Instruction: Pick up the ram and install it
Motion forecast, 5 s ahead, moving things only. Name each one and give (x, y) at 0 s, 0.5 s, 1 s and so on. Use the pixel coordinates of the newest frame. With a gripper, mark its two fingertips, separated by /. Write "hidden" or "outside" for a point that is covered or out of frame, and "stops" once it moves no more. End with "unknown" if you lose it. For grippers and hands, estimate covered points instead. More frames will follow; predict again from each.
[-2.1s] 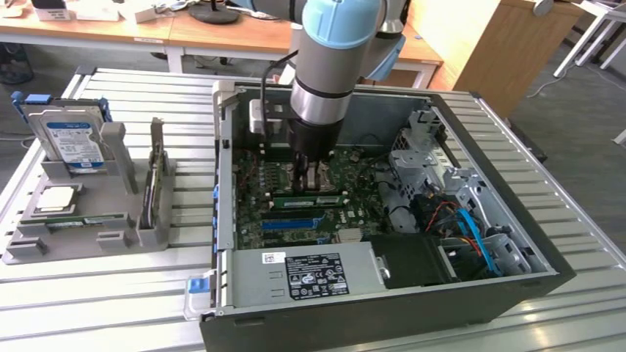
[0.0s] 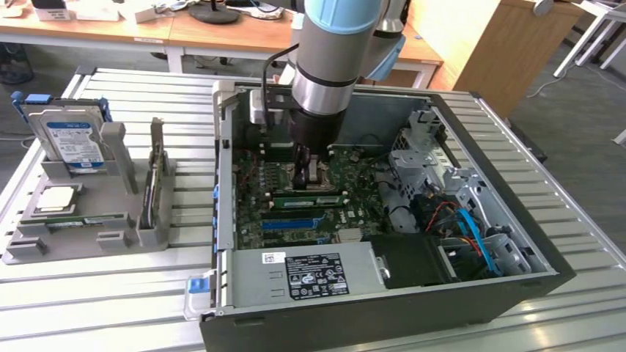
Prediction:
black robot gripper: (299, 190)/(299, 187) (301, 190)/(301, 187) (302, 190)/(302, 187) (307, 189)/(307, 186) (312, 189)/(312, 186) (316, 189)/(316, 186) stops

